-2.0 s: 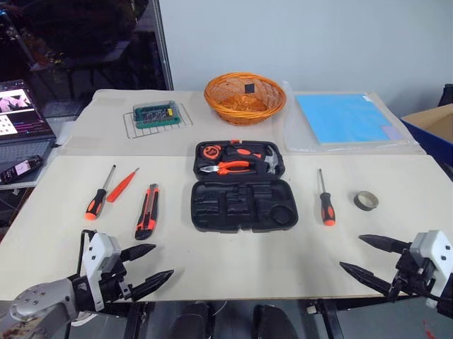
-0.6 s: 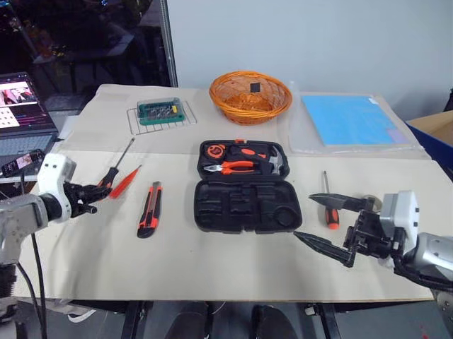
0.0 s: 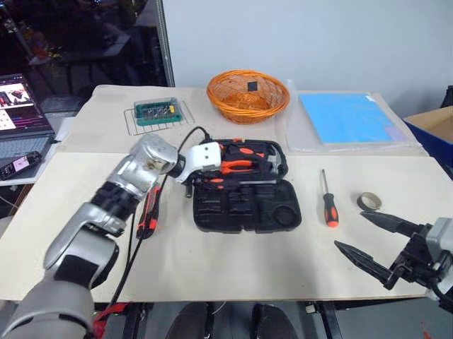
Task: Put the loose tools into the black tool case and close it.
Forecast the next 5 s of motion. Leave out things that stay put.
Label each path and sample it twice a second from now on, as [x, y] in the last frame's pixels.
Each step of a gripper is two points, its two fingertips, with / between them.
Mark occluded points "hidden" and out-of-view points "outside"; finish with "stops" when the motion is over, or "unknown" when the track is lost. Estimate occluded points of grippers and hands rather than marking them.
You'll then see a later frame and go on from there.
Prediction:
black and orange flathead screwdriver: [230, 184] [226, 186] [225, 184] [229, 186] [235, 188] [245, 189] [246, 189] [246, 188] [243, 188] [238, 188] [238, 187]
black and orange Phillips screwdriver: [329, 203] [327, 201] [328, 202] [332, 204] [337, 208] [346, 214] [346, 214] [344, 211] [342, 210] [337, 208] [339, 207]
orange voltage tester pen: hidden hidden hidden [130, 184] [137, 184] [147, 183] [147, 183] [143, 182] [140, 183] [135, 184] [135, 183]
orange and black utility knife: [149, 210] [148, 210] [150, 210] [154, 210] hidden hidden hidden [167, 208] [164, 209] [159, 211] [159, 210]
roll of black tape: [369, 202] [366, 200] [367, 201] [371, 204] [377, 209] [387, 215] [387, 215] [385, 213] [382, 211] [377, 206] hidden
black plastic tool case: [246, 186] [244, 186] [243, 184] [248, 185] [253, 188] [263, 191] [263, 190] [261, 189] [258, 189] [253, 188] [253, 187]
small black handheld device with screen: [20, 165] [18, 166] [21, 165] [28, 164] [40, 164] [54, 161] [52, 160] [47, 160] [43, 161] [36, 165] [36, 163]
left gripper: [221, 179]/[222, 186] [214, 182]/[216, 189] [214, 177]/[214, 183] [230, 182]/[232, 186] [234, 186]/[236, 190] [241, 189]/[242, 194] [245, 187]/[247, 191] [249, 185]/[251, 189] [248, 184]/[252, 192] [246, 183]/[253, 196] [239, 188]/[248, 212]
right gripper: [360, 213]/[334, 242] [356, 209]/[329, 239] [350, 208]/[324, 237] [350, 206]/[321, 233] [347, 207]/[320, 233] [343, 207]/[318, 234] [338, 208]/[312, 236] [336, 207]/[309, 234] [346, 209]/[319, 224] [356, 210]/[331, 210] [348, 210]/[336, 214]

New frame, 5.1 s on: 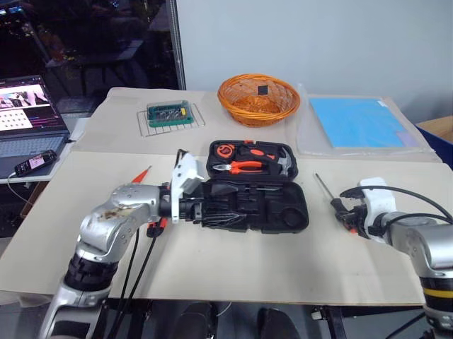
black and orange flathead screwdriver: [238, 187] [229, 186] [229, 189] [227, 191] [227, 191] [228, 191] [230, 190] stops
black and orange Phillips screwdriver: [340, 207] [268, 189] [261, 197] [259, 202] [260, 202] [261, 202] [262, 203] stops
orange voltage tester pen: [135, 182] [125, 184] [125, 184] [123, 184] [125, 184] [126, 183] [128, 182] [156, 176] [206, 183] [225, 202] [224, 202]
black plastic tool case: [253, 187] [246, 185] [245, 188] [243, 192] [244, 192] [244, 192] stops
small black handheld device with screen: [35, 162] [22, 167] [22, 167] [21, 167] [24, 167] [25, 166] [27, 163] [30, 159] [29, 159] stops
left gripper: [238, 189]/[247, 215] [194, 201]/[201, 226] [190, 201]/[199, 225] [188, 201]/[198, 225] [182, 200]/[194, 222] [152, 190]/[168, 203] [127, 179]/[131, 183] [155, 174]/[159, 179] [205, 179]/[207, 187] [222, 198]/[223, 205] [223, 195]/[225, 203]
right gripper: [347, 210]/[337, 215] [282, 185]/[280, 192] [271, 185]/[272, 198] [263, 183]/[265, 199] [256, 194]/[255, 199] [255, 182]/[251, 195] [276, 179]/[261, 212] [294, 184]/[275, 218] [323, 203]/[302, 237] [338, 207]/[316, 244] [337, 206]/[314, 243]

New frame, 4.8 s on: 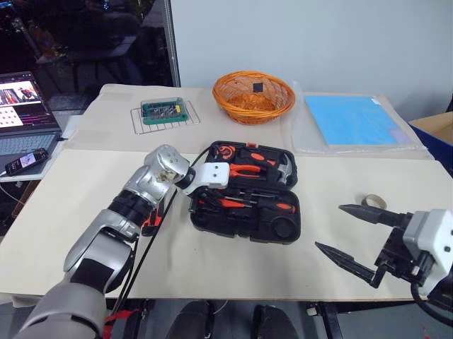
orange and black utility knife: [154, 208] [155, 207] [157, 207] [155, 208] [159, 207] [213, 197] [233, 215] [235, 221] stops
small black handheld device with screen: [27, 161] [28, 160] [31, 160] [31, 163] [36, 161] [38, 159] [34, 161] [33, 163] [35, 165] [36, 167] [32, 166]
left gripper: [222, 198]/[223, 206] [225, 192]/[227, 199] [223, 191]/[224, 195] [205, 187]/[206, 192] [162, 205]/[174, 209] [202, 193]/[209, 209] [219, 210]/[222, 222] [224, 216]/[226, 225] [229, 217]/[230, 224] [238, 220]/[239, 225] [261, 199]/[263, 210]
right gripper: [338, 206]/[315, 242] [335, 205]/[311, 242] [329, 202]/[306, 238] [321, 200]/[302, 235] [314, 195]/[300, 232] [321, 201]/[304, 239] [332, 212]/[313, 249] [338, 216]/[319, 253] [342, 219]/[324, 255] [349, 220]/[329, 254] [380, 203]/[352, 223]

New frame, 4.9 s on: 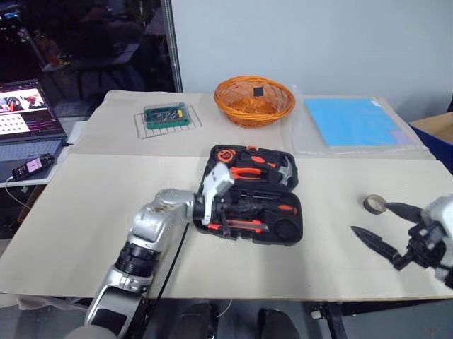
black and orange flathead screwdriver: [234, 194] [234, 192] [233, 192] [231, 192] [231, 192] [232, 193] [230, 194] [227, 189] [227, 180] hidden hidden
black and orange Phillips screwdriver: [266, 206] [267, 206] [265, 205] [264, 205] [264, 205] [265, 206] [263, 206] [261, 199] [260, 189] hidden hidden
orange voltage tester pen: [226, 206] [226, 206] [225, 205] [224, 205] [224, 205] [224, 205] [222, 207] [221, 202] [222, 193] hidden hidden
orange and black utility knife: [235, 225] [235, 225] [234, 225] [233, 223] [232, 223] [233, 224] [231, 225] [230, 219] [231, 209] hidden hidden
roll of black tape: [375, 204] [375, 204] [372, 203] [296, 215] [285, 225] [285, 229] [283, 232] [281, 223] [282, 210] hidden hidden
black plastic tool case: [250, 195] [250, 194] [248, 194] [247, 193] [247, 193] [248, 194] [246, 195] [244, 186] [246, 168] [243, 195] [243, 203]
left gripper: [260, 203]/[262, 210] [265, 180]/[270, 211] [258, 179]/[268, 209] [217, 201]/[226, 236] [217, 200]/[224, 234] [203, 170]/[221, 187] [206, 159]/[215, 166] [206, 153]/[207, 159] [200, 140]/[201, 146] [171, 188]/[175, 200] [185, 198]/[187, 225]
right gripper: [382, 204]/[351, 227] [370, 198]/[356, 206] [368, 200]/[362, 206] [293, 216]/[289, 225] [283, 222]/[281, 230] [285, 185]/[274, 195] [288, 170]/[282, 177] [289, 160]/[289, 165] [294, 145]/[292, 149] [325, 195]/[319, 201] [291, 241]/[287, 245]

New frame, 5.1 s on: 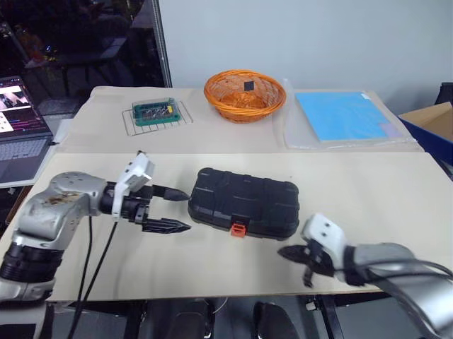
black plastic tool case: [243, 203] [239, 186] [234, 172] [233, 173] [231, 173] [231, 173] [228, 172] stops
left gripper: [190, 198]/[191, 227] [208, 191]/[214, 218] [222, 187]/[232, 213] [218, 188]/[228, 214] stops
right gripper: [281, 249]/[277, 252] [282, 217]/[272, 224] [275, 191]/[259, 202] [263, 189]/[248, 199] [256, 187]/[242, 196] [254, 185]/[242, 192] [252, 181]/[241, 188] [249, 181]/[241, 186] [247, 180]/[241, 184] [247, 178]/[242, 180] [247, 177]/[243, 180]

